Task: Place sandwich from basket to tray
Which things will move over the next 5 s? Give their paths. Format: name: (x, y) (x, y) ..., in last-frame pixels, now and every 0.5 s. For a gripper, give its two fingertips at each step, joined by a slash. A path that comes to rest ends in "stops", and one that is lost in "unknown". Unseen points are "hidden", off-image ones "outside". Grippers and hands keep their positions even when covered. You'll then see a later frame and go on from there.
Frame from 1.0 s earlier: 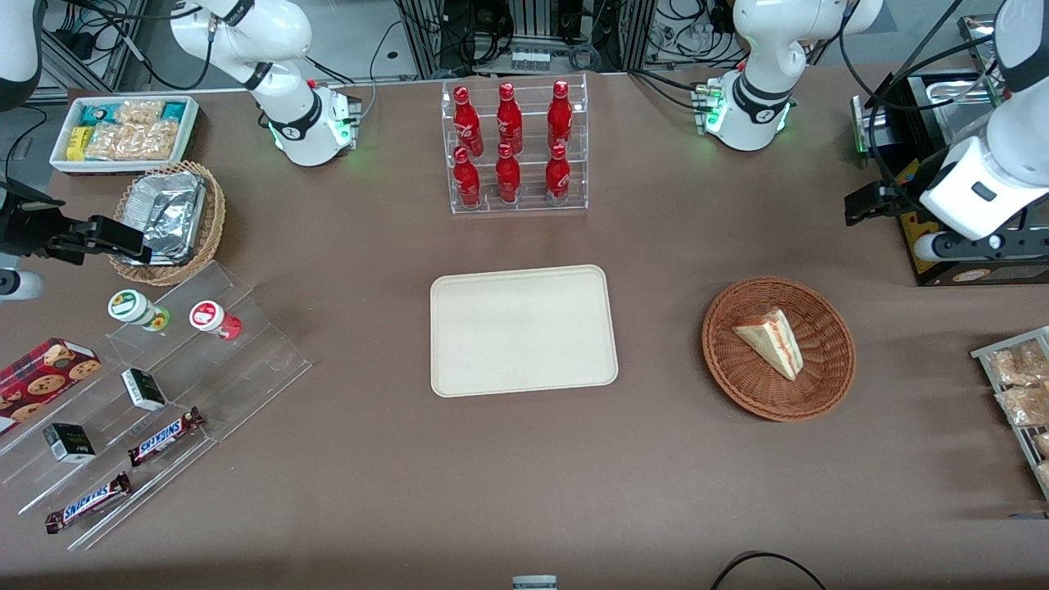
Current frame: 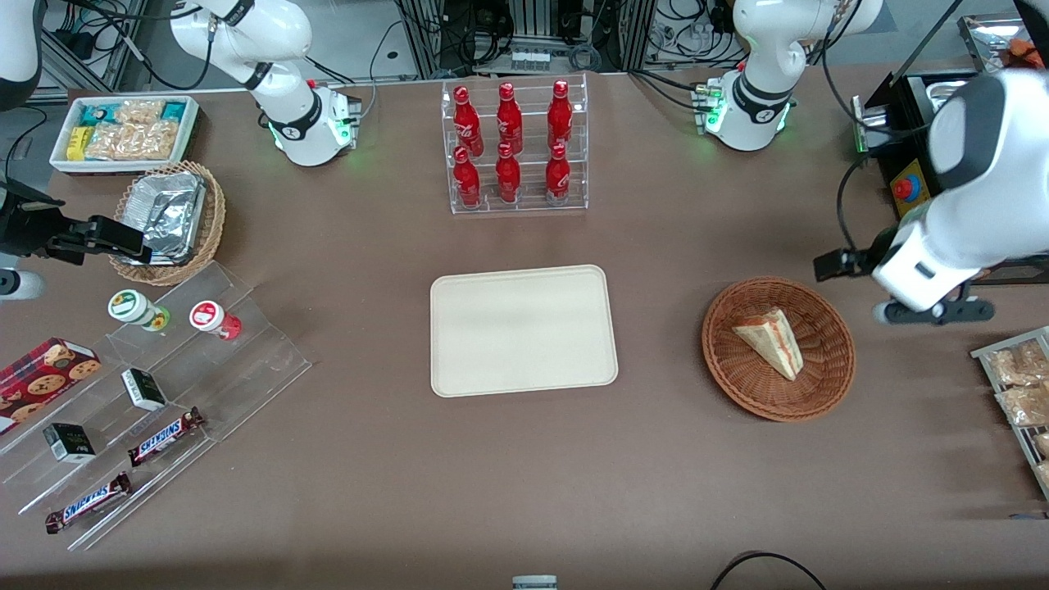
triangular sandwich: (770, 341) (770, 341) (770, 341) (770, 341) (770, 341) (771, 341) (776, 343) (776, 344) (704, 339) (641, 335) (603, 330)
gripper: (821, 276)/(879, 273) (801, 312)/(854, 304) (784, 329)/(829, 308) (772, 332)/(812, 307) (765, 333)/(800, 307) (759, 333)/(793, 308) (765, 332)/(778, 321) (776, 330)/(784, 323) (722, 322)/(729, 319) (619, 301)/(626, 299) (548, 289)/(555, 288)

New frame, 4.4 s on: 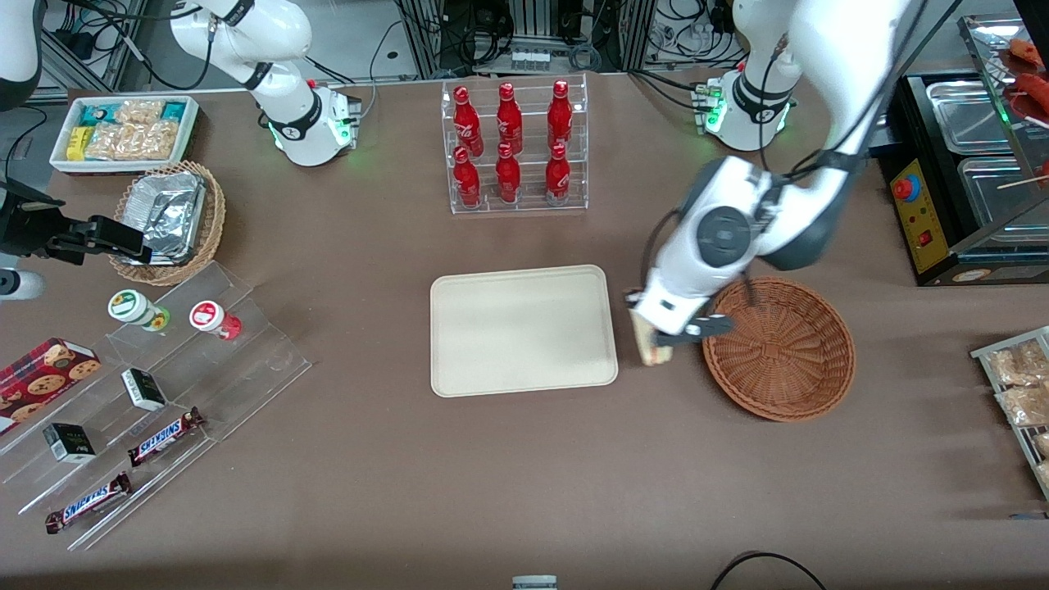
triangular sandwich: (652, 336) (614, 331) (575, 327) (544, 323) (547, 328) (549, 329) (549, 329) hidden (549, 329) stops
gripper: (651, 306)/(658, 304) (562, 293)/(569, 291) (538, 291)/(545, 290) (541, 301)/(548, 300) (544, 309)/(550, 307) (541, 313)/(558, 310) (527, 322)/(571, 311) (537, 323)/(588, 316) (629, 334)/(684, 331) (745, 323)/(803, 320) (778, 287)/(838, 280)

